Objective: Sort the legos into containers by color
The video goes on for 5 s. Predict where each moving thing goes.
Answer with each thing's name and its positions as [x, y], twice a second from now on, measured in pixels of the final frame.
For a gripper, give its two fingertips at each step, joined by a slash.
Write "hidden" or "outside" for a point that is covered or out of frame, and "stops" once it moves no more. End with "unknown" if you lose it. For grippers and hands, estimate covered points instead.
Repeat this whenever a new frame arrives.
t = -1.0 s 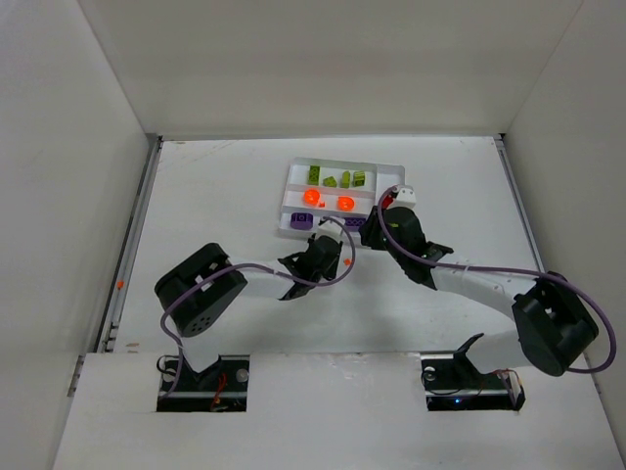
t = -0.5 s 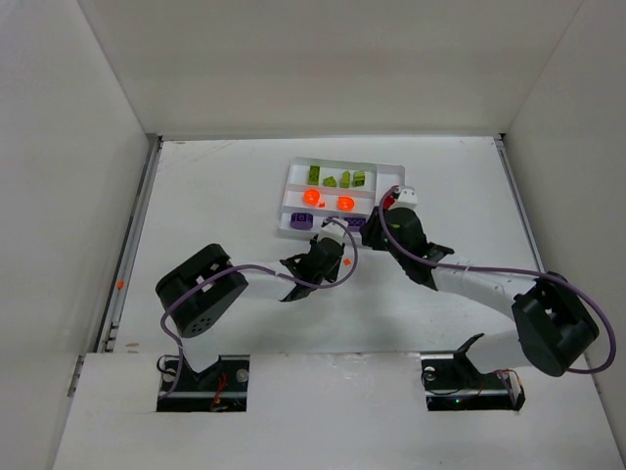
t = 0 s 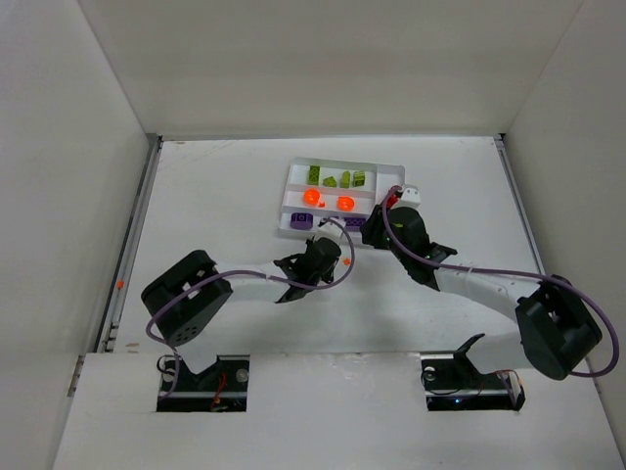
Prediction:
tiny orange lego piece: [347, 261] [347, 261] [347, 261] [347, 261] hidden hidden hidden hidden hidden hidden [368, 211]
robot's left gripper: [324, 258]/[329, 260] [303, 188]/[308, 188] [296, 192]/[302, 192] [289, 194]/[302, 194] [275, 230]/[286, 228] [263, 248]/[276, 246] [262, 246]/[280, 243] [258, 247]/[287, 243] [257, 249]/[288, 243] [257, 253]/[288, 247] [254, 254]/[286, 248]
robot's right gripper: [362, 226]/[375, 228] [362, 226]/[375, 228] [362, 227]/[375, 228] [359, 236]/[363, 236] [341, 258]/[354, 257] [340, 262]/[351, 261] [341, 261]/[349, 260] [343, 256]/[347, 255] [357, 195]/[361, 196] [360, 197]/[370, 197] [405, 196]/[415, 200]

